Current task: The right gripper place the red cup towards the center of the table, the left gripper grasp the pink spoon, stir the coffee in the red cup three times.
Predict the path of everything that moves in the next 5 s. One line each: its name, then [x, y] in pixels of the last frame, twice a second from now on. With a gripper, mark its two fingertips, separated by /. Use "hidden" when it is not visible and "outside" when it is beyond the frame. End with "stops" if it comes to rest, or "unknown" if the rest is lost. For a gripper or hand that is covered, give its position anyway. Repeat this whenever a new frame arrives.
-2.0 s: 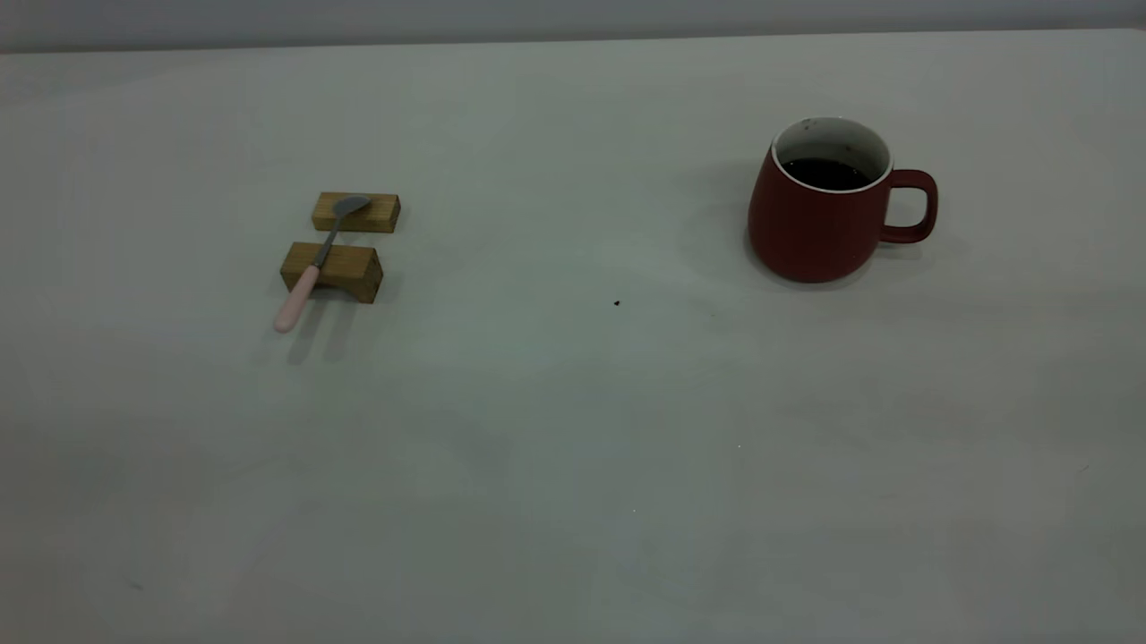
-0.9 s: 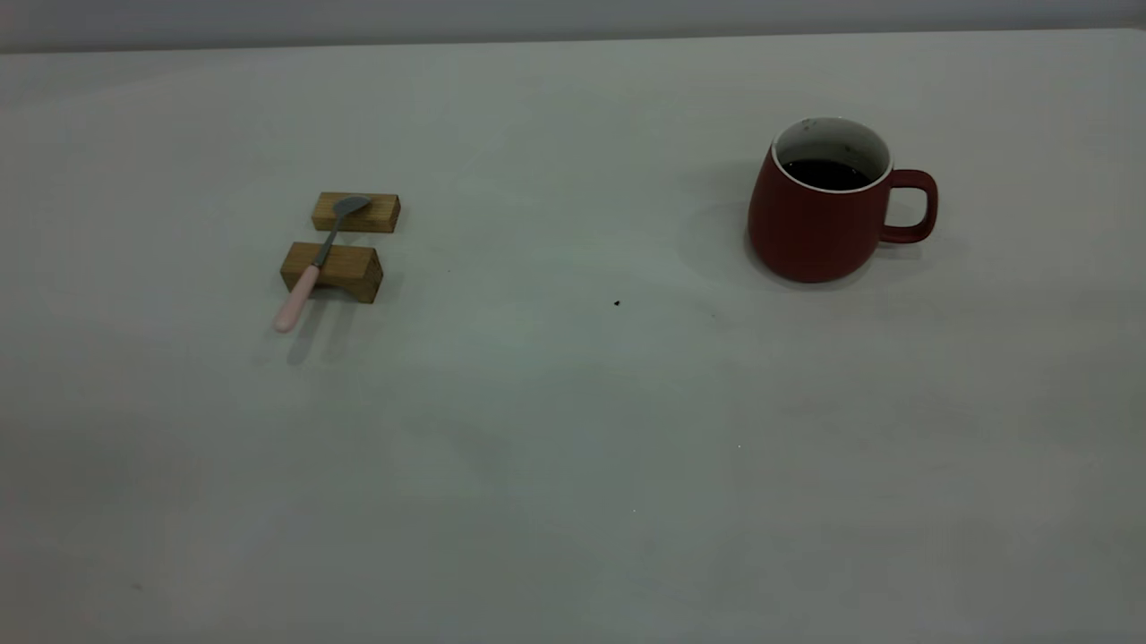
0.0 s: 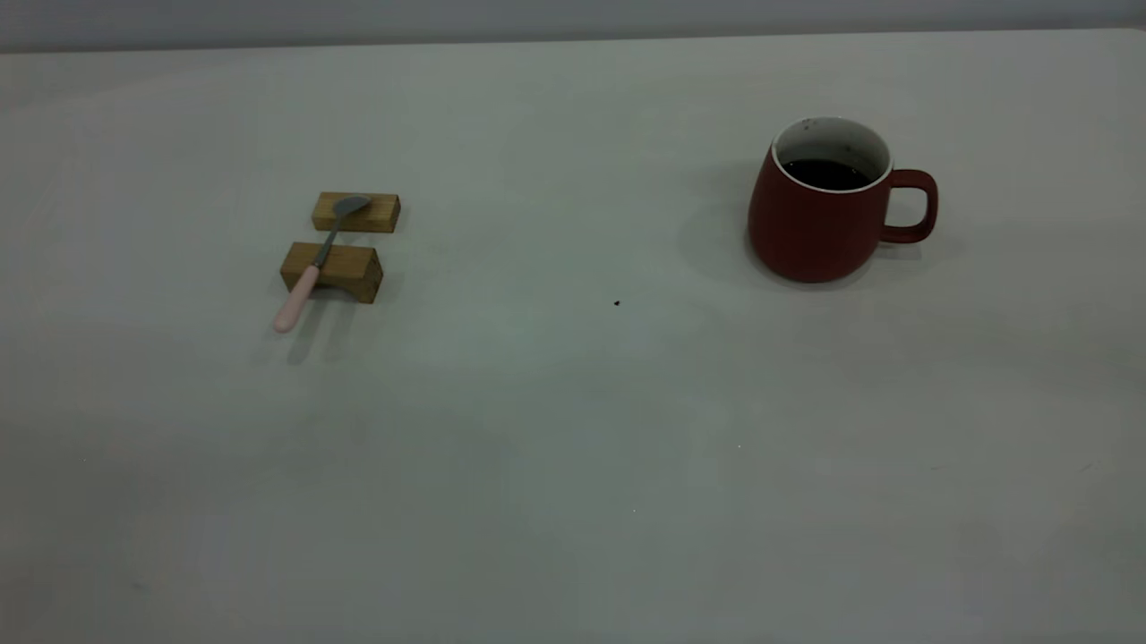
red cup: [833, 200] [833, 200] [833, 200] [833, 200] [830, 199] [738, 197] [631, 203] [591, 207] stops
robot's right gripper: outside outside [1006, 166]/[1021, 93] [942, 201]/[949, 137] [909, 231]/[915, 174] [798, 232]/[801, 173] [655, 232]/[662, 171] [666, 116]/[700, 82] outside outside outside

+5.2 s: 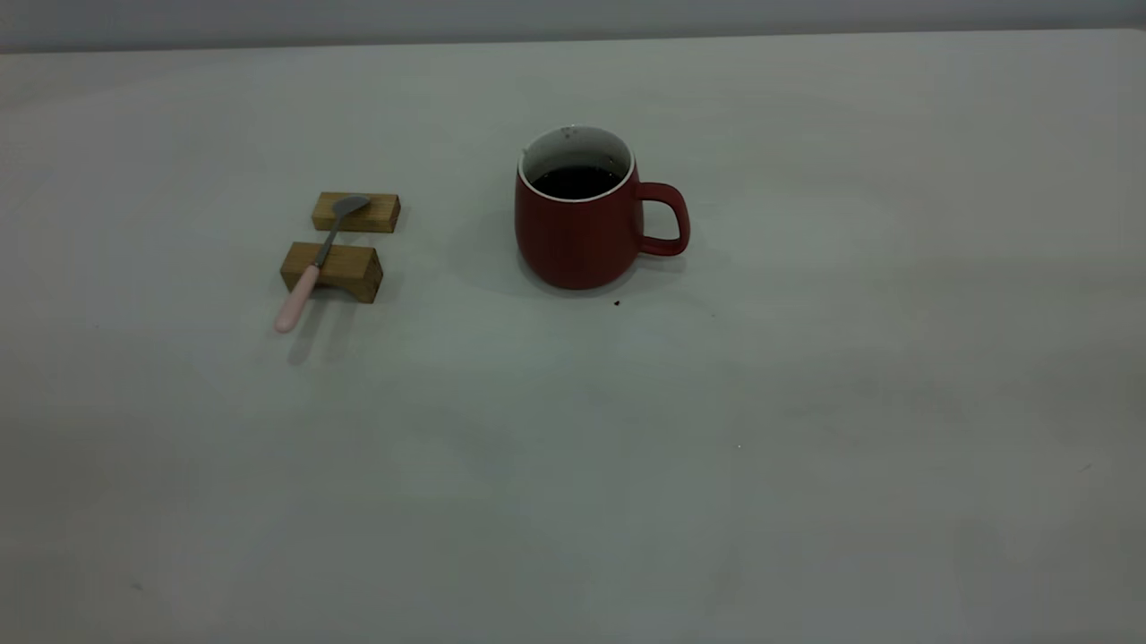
pink-handled spoon: [319, 265] [319, 265] [319, 265] [319, 265] [319, 265] [319, 265] [319, 265] [319, 265] [324, 256] [395, 148] [475, 41]
robot's left gripper: outside outside outside outside outside outside/[24, 194] [192, 234]/[273, 235] [259, 280]/[333, 279] [271, 328]/[335, 326] [301, 292]/[319, 290] [548, 55]/[556, 34]

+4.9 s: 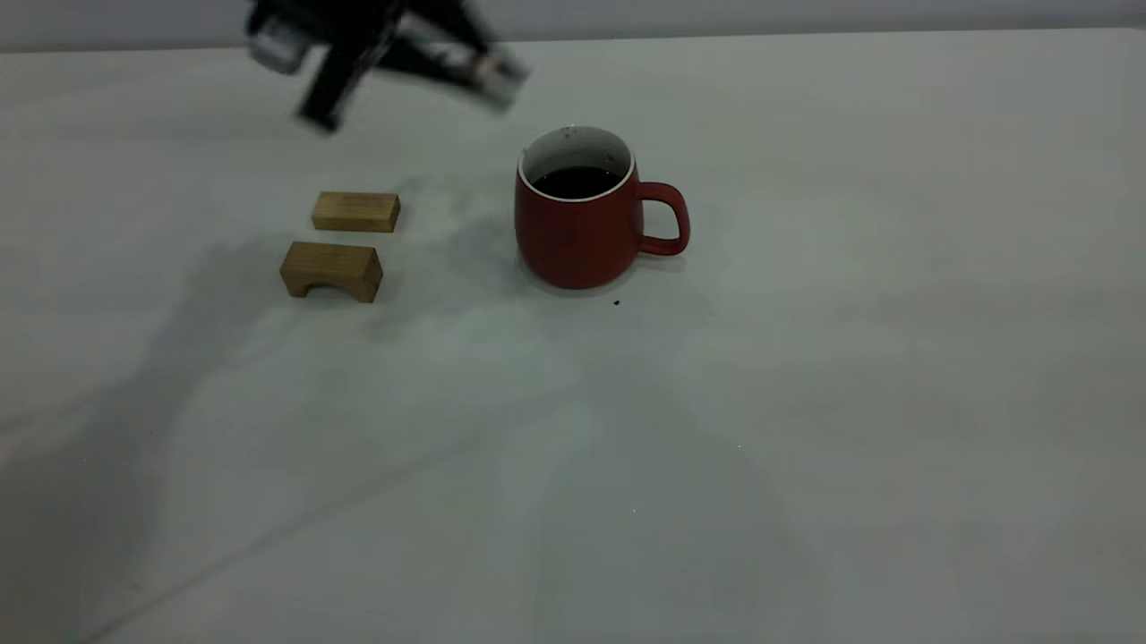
pink-handled spoon: [455, 57] [532, 13] [561, 39] [585, 77] [608, 114] [620, 139] [621, 152] [621, 164] stops
robot's left gripper: [506, 108]/[517, 90] outside outside [699, 94]/[692, 85] [657, 84]/[649, 76] [695, 130]/[690, 122] [657, 94]/[650, 87] [696, 148]/[692, 140] [660, 104]/[654, 96] [689, 136]/[685, 126] [635, 174]/[648, 121]

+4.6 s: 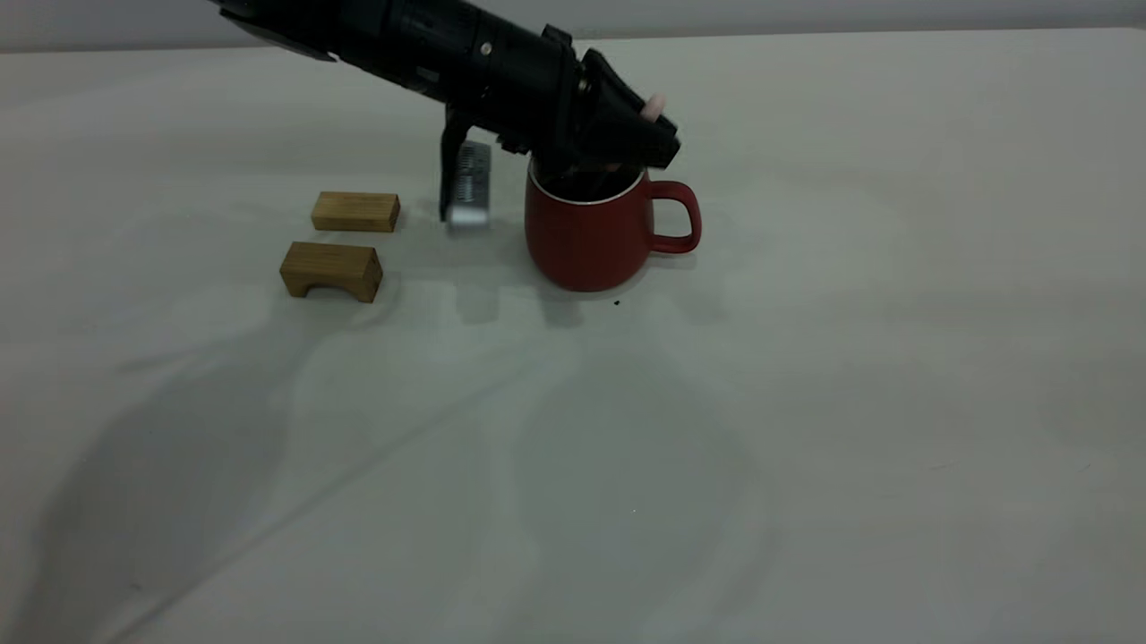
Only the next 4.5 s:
robot's left gripper: [676, 163]/[674, 151] [618, 146]/[641, 88] [418, 15]/outside outside outside outside outside outside stops

